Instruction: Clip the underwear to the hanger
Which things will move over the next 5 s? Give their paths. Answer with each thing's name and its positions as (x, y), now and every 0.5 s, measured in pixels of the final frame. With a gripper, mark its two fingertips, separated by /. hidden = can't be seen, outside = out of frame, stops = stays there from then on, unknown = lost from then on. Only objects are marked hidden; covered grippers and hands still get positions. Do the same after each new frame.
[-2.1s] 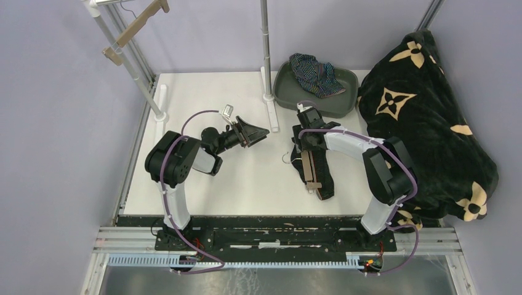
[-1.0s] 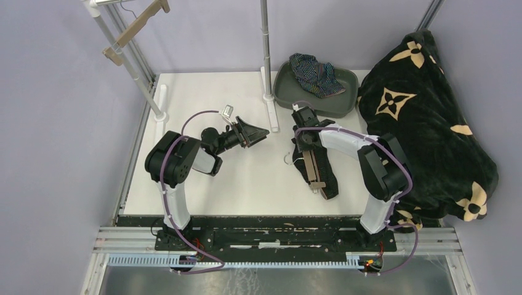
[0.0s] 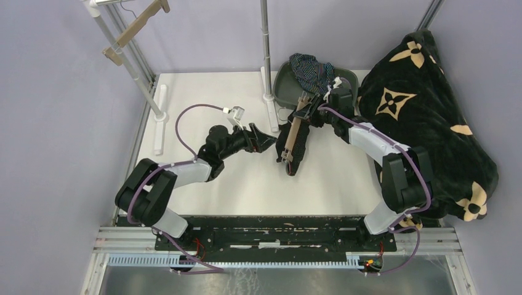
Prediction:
wooden clip hanger: (294, 129) (294, 129) (294, 129) (294, 129) (293, 128) (288, 129) (269, 111) (255, 95) (263, 96) (268, 97) (267, 97)
black striped underwear: (294, 139) (294, 139) (294, 139) (294, 138) (294, 137) (288, 138) (271, 119) (257, 103) (269, 105) (275, 107) (275, 106)
robot's left gripper: (264, 136)/(277, 139) (276, 136)/(289, 139) (281, 140)/(293, 143) (286, 141)/(293, 143) (289, 142)/(290, 142) (284, 145)/(285, 145) (257, 123)/(257, 123) (252, 116)/(252, 117) (258, 113)/(259, 113) (263, 114)/(263, 114) (263, 114)/(264, 114)
robot's right gripper: (296, 114)/(299, 117) (295, 115)/(299, 117) (295, 115)/(299, 118) (295, 114)/(299, 117) (296, 114)/(300, 117) (299, 108)/(313, 117) (316, 116)/(334, 123) (310, 119)/(328, 124) (297, 118)/(309, 124) (285, 110)/(291, 116) (280, 105)/(281, 110)

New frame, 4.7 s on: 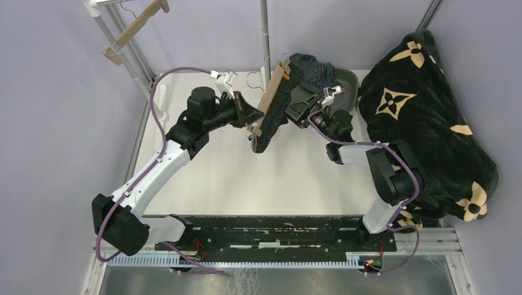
wooden clip hanger: (268, 97) (266, 97) (249, 99) (232, 101) (224, 102) (224, 101) (229, 96) (237, 90) (244, 90) (247, 90) (247, 86)
black striped underwear: (276, 107) (274, 106) (255, 108) (236, 109) (228, 110) (228, 109) (232, 104) (239, 97) (244, 96) (247, 96) (251, 93)
robot's left gripper: (263, 114)/(263, 114) (261, 112)/(262, 112) (249, 105)/(249, 105) (233, 109)/(233, 109) (227, 109)/(228, 109) (229, 109)/(229, 109) (232, 103)/(232, 103) (243, 94)/(243, 94) (247, 96)/(247, 96) (249, 97)/(249, 97) (252, 96)/(253, 96)
robot's right gripper: (281, 106)/(284, 112) (280, 109)/(283, 115) (283, 114)/(291, 120) (278, 122)/(290, 125) (271, 128)/(285, 130) (269, 129)/(283, 130) (265, 134)/(279, 133) (252, 146)/(267, 138) (253, 141)/(270, 133) (254, 138)/(266, 131) (259, 146)/(271, 140)

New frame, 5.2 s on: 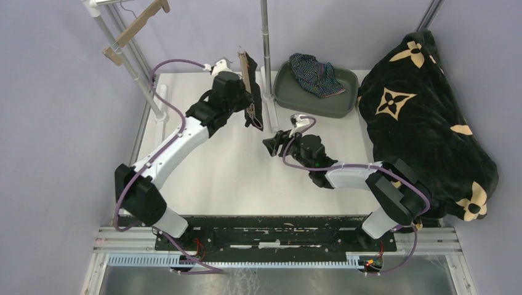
wooden clip hanger: (247, 85) (232, 83) (236, 76) (237, 89) (243, 99) (248, 106) (252, 107) (255, 108) (256, 108) stops
black striped underwear: (252, 91) (233, 86) (244, 80) (245, 95) (248, 105) (249, 112) (252, 113) stops
robot's left gripper: (249, 96)/(249, 96) (237, 95)/(237, 95) (242, 87)/(242, 87) (240, 100)/(241, 100) (248, 111)/(248, 110) (247, 113)/(248, 113) (254, 112)/(255, 112) (255, 114)/(255, 113) (257, 114)/(257, 114) (257, 112)/(258, 112) (255, 111)/(261, 109)
robot's right gripper: (264, 140)/(276, 136) (267, 128)/(271, 132) (262, 121)/(264, 126) (268, 126)/(278, 126) (263, 137)/(277, 130) (262, 140)/(276, 132) (250, 138)/(263, 128) (250, 131)/(262, 122) (253, 126)/(261, 121) (255, 123)/(261, 119) (260, 125)/(266, 121)

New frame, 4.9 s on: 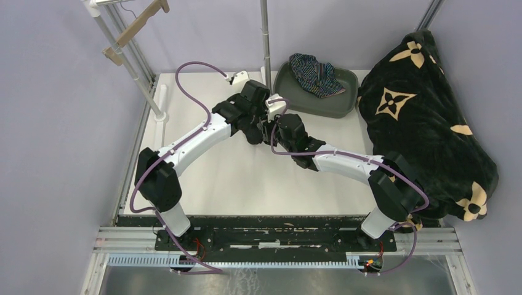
wooden clip hanger: (259, 108) (264, 114) (272, 121) (273, 124) (274, 125) (273, 125) (273, 125) (275, 126) stops
black striped underwear: (254, 116) (254, 123) (258, 127) (257, 129) (256, 130) (255, 130) (255, 130) (256, 130) stops
robot's left gripper: (255, 112)/(260, 110) (245, 110)/(257, 105) (233, 126)/(245, 120) (249, 135)/(263, 132) (257, 147)/(270, 147) (259, 152)/(271, 152) (262, 147)/(272, 147) (267, 147)/(268, 147) (262, 150)/(262, 150) (251, 149)/(251, 149) (244, 148)/(244, 148)
robot's right gripper: (259, 123)/(266, 120) (264, 129)/(271, 126) (277, 125)/(283, 124) (280, 137)/(285, 138) (276, 138)/(280, 139) (275, 137)/(279, 139) (276, 138)/(280, 140) (277, 138)/(281, 139) (282, 136)/(286, 138) (286, 136)/(289, 138) (284, 140)/(293, 145)

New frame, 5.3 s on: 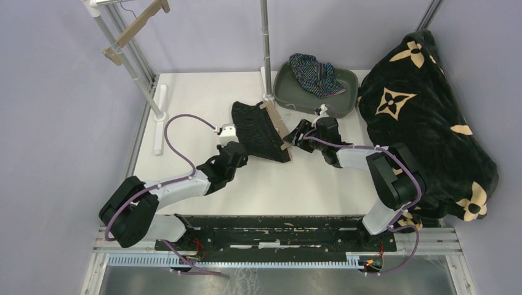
wooden clip hanger: (278, 127) (276, 126) (278, 125) (278, 125) (279, 127) (282, 127) (286, 122) (288, 122) stops
black striped underwear: (259, 133) (255, 132) (258, 135) (259, 136) (260, 139) (264, 141) (271, 138) (276, 139) (279, 136) stops
robot's left gripper: (239, 151)/(239, 151) (226, 152)/(226, 152) (216, 155)/(232, 151) (219, 151)/(235, 146) (221, 149)/(237, 145) (226, 133)/(242, 127) (235, 124)/(251, 119) (243, 115)/(258, 112) (245, 111)/(254, 106) (250, 103)/(255, 98) (254, 103)/(254, 103)
robot's right gripper: (284, 139)/(294, 143) (283, 134)/(294, 137) (282, 130)/(291, 133) (278, 127)/(284, 130) (279, 128)/(280, 128) (283, 128)/(284, 129) (289, 127)/(289, 127) (291, 126)/(292, 125) stops

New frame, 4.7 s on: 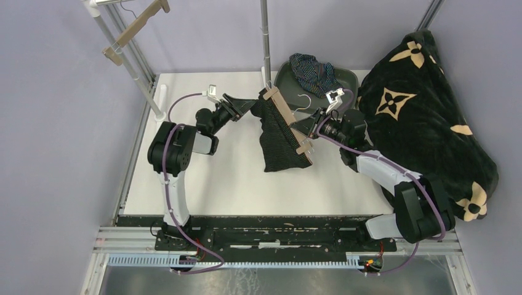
wooden clip hanger: (289, 121) (290, 119) (294, 119) (296, 118) (291, 121) (286, 123) (280, 126) (277, 128) (276, 132) (274, 138) (275, 142)
black striped underwear: (280, 136) (282, 133) (283, 134) (283, 135) (283, 139) (282, 142) (280, 143) (278, 144) (278, 145) (279, 148) (279, 151)
robot's left gripper: (252, 104)/(255, 100) (254, 102)/(254, 102) (250, 109)/(250, 109) (247, 115)/(248, 113) (237, 107)/(247, 100) (247, 110)/(260, 105) (242, 109)/(256, 104) (244, 111)/(258, 105) (245, 107)/(258, 100) (243, 124)/(256, 115) (253, 112)/(264, 101)
robot's right gripper: (291, 124)/(292, 124) (293, 123)/(294, 123) (296, 123)/(297, 123) (299, 122)/(300, 122) (301, 123)/(302, 123) (286, 124)/(288, 124) (280, 125)/(281, 125) (275, 128)/(277, 127) (274, 131)/(275, 130) (272, 137)/(274, 136) (271, 140)/(273, 139)

